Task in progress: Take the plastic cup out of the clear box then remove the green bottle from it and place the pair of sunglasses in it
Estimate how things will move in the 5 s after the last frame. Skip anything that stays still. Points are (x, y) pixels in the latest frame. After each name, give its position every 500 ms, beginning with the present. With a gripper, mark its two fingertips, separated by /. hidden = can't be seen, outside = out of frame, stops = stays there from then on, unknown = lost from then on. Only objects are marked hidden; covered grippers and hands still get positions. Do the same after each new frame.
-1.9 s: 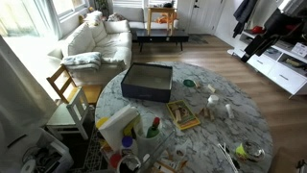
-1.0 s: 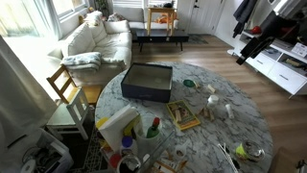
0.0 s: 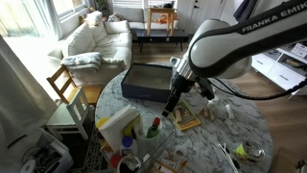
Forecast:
translucent plastic cup: (149, 133) (149, 133) (149, 133) (149, 133) (149, 133) (149, 133) (149, 133) (149, 132) (150, 129) (147, 124) (147, 118)
green bottle with red cap: (153, 132) (153, 132) (153, 132) (153, 132) (153, 132) (153, 132) (153, 131) (154, 130) (154, 127) (152, 124) (151, 119)
gripper: (169, 104)/(165, 115) (169, 103)/(165, 114) (167, 100)/(163, 111) (165, 105)/(160, 116) (164, 108)/(159, 119) (161, 107)/(155, 117) (156, 111)/(152, 116) (154, 112)/(151, 116) (153, 113)/(152, 114) (151, 112)/(151, 112) (152, 104)/(152, 104)

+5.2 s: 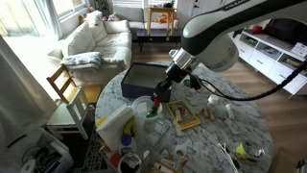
translucent plastic cup: (147, 114) (162, 105) (174, 99) (191, 111) (208, 126) (211, 131) (211, 135) (212, 139) stops
green bottle with red cap: (152, 116) (168, 102) (180, 93) (193, 105) (206, 121) (207, 127) (205, 131) (204, 136) stops
gripper: (153, 100)/(153, 101) (167, 90)/(167, 90) (179, 79)/(179, 79) (199, 97)/(199, 97) (209, 108)/(209, 109) (208, 120)/(208, 120) (206, 121)/(206, 122) (208, 122)/(208, 124) (209, 115)/(209, 123) (210, 105)/(210, 116) (211, 111)/(213, 123)

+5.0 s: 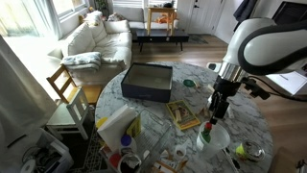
translucent plastic cup: (213, 140) (213, 140) (213, 140) (212, 140) (212, 141) (209, 142) (206, 137) stops
green bottle with red cap: (204, 137) (204, 137) (204, 137) (204, 137) (204, 139) (204, 135) (207, 124) (209, 108) (213, 94) (228, 95) (233, 110)
gripper: (211, 111)/(213, 123) (211, 118)/(213, 132) (210, 123)/(212, 134) (209, 124)/(210, 135) (208, 127)/(208, 132) (208, 122)/(208, 126) (211, 109)/(212, 114) (214, 96)/(215, 101) (218, 75)/(219, 79) (234, 80)/(234, 84) (237, 98)/(236, 102)

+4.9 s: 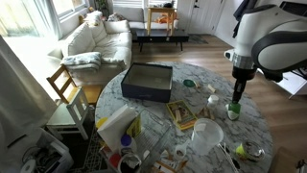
green bottle with red cap: (234, 110) (232, 113) (230, 117) (232, 116) (233, 116) (233, 116) (233, 116) (233, 116) (233, 116) (233, 116) hidden
gripper: (238, 96)/(236, 100) (236, 105)/(234, 109) (236, 106)/(233, 111) (242, 97)/(235, 107) (241, 95)/(231, 104) (240, 121)/(231, 131) (237, 134)/(230, 147) (241, 137)/(234, 149) (244, 148)/(238, 161) (239, 152)/(233, 165) (235, 154)/(229, 167)

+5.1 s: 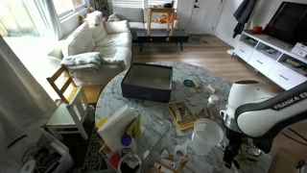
white-framed sunglasses: (229, 158) (229, 158) (229, 158) (229, 158) (229, 158) (229, 157) (228, 157) (227, 147) (225, 135) (224, 123) (228, 117)
gripper: (235, 154)/(228, 167) (234, 154)/(227, 166) (233, 154)/(227, 166) (234, 152)/(228, 165) (234, 150)/(229, 164) (233, 151)/(228, 164) (230, 155)/(228, 161) (229, 152)/(227, 157) (229, 139)/(226, 143) (231, 123)/(228, 126) (241, 112)/(240, 116)

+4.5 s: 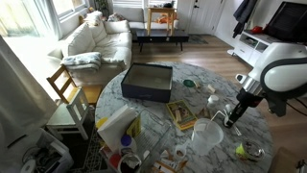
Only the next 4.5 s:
white-framed sunglasses: (224, 122) (229, 117) (233, 112) (229, 113) (219, 120) (210, 122) (205, 125) (203, 131) (202, 138) (202, 138)
gripper: (231, 122)/(229, 125) (242, 111)/(241, 115) (243, 102)/(244, 107) (237, 122)/(241, 128) (223, 120)/(225, 127) (213, 120)/(215, 125) (208, 124)/(209, 129) (207, 120)/(208, 128) (207, 115)/(209, 128) (211, 113)/(214, 126)

